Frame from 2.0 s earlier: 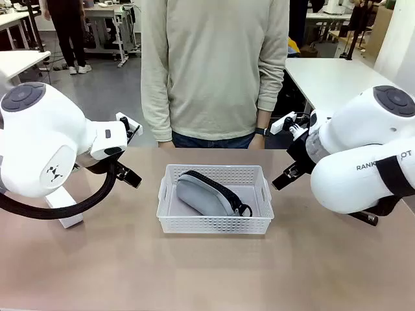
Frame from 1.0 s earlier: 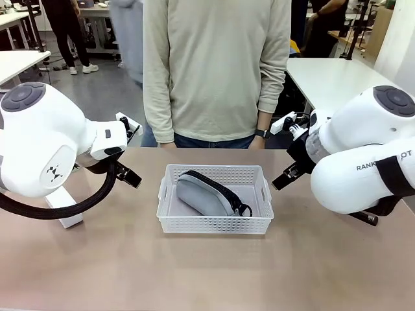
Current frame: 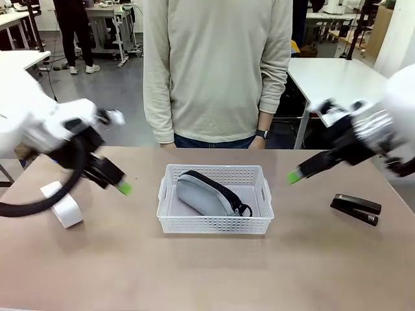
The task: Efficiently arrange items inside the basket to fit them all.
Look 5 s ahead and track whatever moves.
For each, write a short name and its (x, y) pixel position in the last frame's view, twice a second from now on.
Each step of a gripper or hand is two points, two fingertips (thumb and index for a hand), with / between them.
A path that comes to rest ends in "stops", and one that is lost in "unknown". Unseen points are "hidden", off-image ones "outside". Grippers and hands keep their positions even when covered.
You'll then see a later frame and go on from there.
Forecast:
gray pouch with black zipper: (209, 196) (209, 196) (211, 195) (246, 190) stops
hand on the left: (178, 160)/(172, 171) (192, 164)/(184, 178) (199, 171)/(196, 182) (246, 158)/(234, 172) (243, 164)/(237, 182) (188, 150)/(183, 161) (169, 153)/(163, 163) (158, 160)/(152, 170) (159, 161)/(153, 171) (167, 160)/(161, 171) (175, 159)/(169, 170)
hand on the right: (247, 159)/(251, 170) (235, 171)/(240, 178) (217, 188)/(230, 189) (242, 184)/(257, 192) (244, 194)/(257, 196) (242, 155)/(248, 162) (237, 150)/(242, 160) (231, 155)/(236, 165) (232, 156)/(237, 167) (238, 156)/(243, 167) (244, 157)/(249, 168)
robot's left gripper: (134, 196)/(115, 188) (10, 107)/(7, 131) outside outside outside outside (37, 114)/(9, 127) (48, 131)/(13, 132) (47, 133)/(11, 135) (47, 133)/(11, 135) (44, 141)/(7, 142)
robot's right gripper: (301, 178)/(284, 183) outside outside outside stops

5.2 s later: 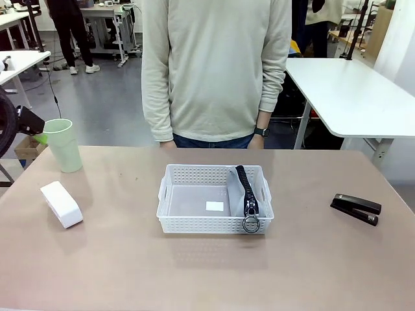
robot's left gripper: (44, 142)/(7, 144) (36, 174)/outside (51, 191)/(12, 194) (57, 191)/(17, 196) (72, 181)/(39, 204) (75, 182)/(41, 205) (72, 189)/(36, 209) (75, 198)/(40, 215) (76, 204)/(43, 221) (75, 205)/(50, 219) (68, 212)/(61, 216)

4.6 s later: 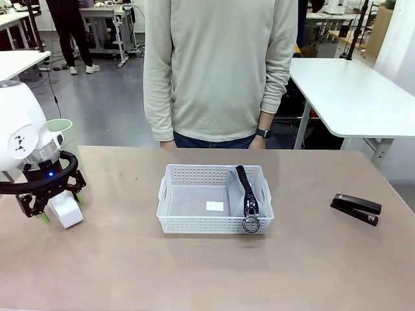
white digital clock: (62, 204) (62, 205) (62, 205) (43, 193) (24, 182) (21, 174) (79, 177) (138, 181) (190, 183) (207, 183) (199, 197)
robot's left gripper: (74, 207)/(53, 219) (73, 208)/(56, 219) (73, 208)/(56, 218) (40, 190)/(18, 196) (8, 188)/outside (9, 188)/outside (135, 200)/(116, 194) (191, 194)/(173, 186) (194, 196)/(175, 188) (210, 196)/(196, 186) (204, 208)/(191, 199)

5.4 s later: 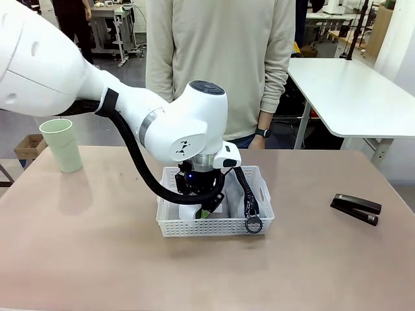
white digital clock: (200, 202) (202, 199) (202, 200) (202, 200) (202, 200) (202, 200) (202, 200) (220, 198) (224, 198) stops
hand on the left: (182, 157)/(175, 168) (181, 158)/(174, 169) (181, 158)/(174, 169) (180, 158)/(174, 169) (180, 159)/(173, 170) (188, 139)/(186, 146) (192, 185)/(185, 201) (215, 198)/(213, 217) (202, 150)/(203, 161) (174, 150)/(170, 161) (164, 156)/(158, 167)
hand on the right: (247, 157)/(252, 168) (247, 157)/(252, 168) (247, 157)/(252, 168) (247, 157)/(252, 168) (247, 158)/(251, 169) (232, 136)/(236, 143) (209, 170)/(219, 181) (213, 176)/(228, 187) (215, 138)/(222, 142) (230, 149)/(234, 158) (232, 155)/(237, 166)
robot's left gripper: (203, 215)/(191, 206) (208, 212)/(192, 201) (209, 213)/(188, 199) (213, 206)/(189, 191) (192, 142)/(164, 138) (41, 128)/(31, 158) outside/(6, 187) outside outside stops
robot's right gripper: outside outside outside outside outside outside outside outside outside outside outside/(410, 145)

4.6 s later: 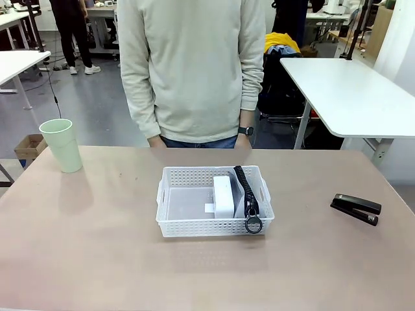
hand on the left: (169, 153)/(163, 164) (163, 156)/(157, 167) (158, 159)/(151, 170) (163, 161)/(156, 172) (174, 162)/(167, 173) (178, 161)/(172, 172) (179, 159)/(172, 170) (180, 158)/(174, 169) stops
hand on the right: (233, 154)/(238, 165) (232, 156)/(237, 167) (231, 157)/(235, 168) (239, 157)/(243, 168) (247, 159)/(251, 170) stops
robot's right gripper: outside (411, 171)/(389, 154) (384, 184)/(353, 182) (385, 188)/(354, 186) (379, 189)/(347, 186) (374, 186)/(343, 181) (371, 186)/(345, 189) (368, 186)/(358, 203) (361, 202)/(352, 217) (354, 207)/(346, 220) (352, 205)/(346, 215)

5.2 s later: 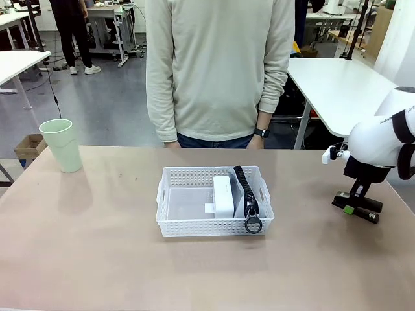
black stapler: (357, 207) (358, 206) (337, 188) (316, 171) (296, 153) (225, 165) (209, 171) (207, 190) (193, 198) (190, 200) (188, 203)
robot's right gripper: (349, 209)/(349, 210) (352, 205)/(347, 211) (360, 191)/(349, 188) (358, 193)/(346, 189) (295, 153)/(283, 151) (222, 160)/(209, 162) (208, 167)/(196, 171) (205, 186)/(195, 191) (192, 194)/(182, 199) (187, 197)/(178, 202) (193, 196)/(176, 204)

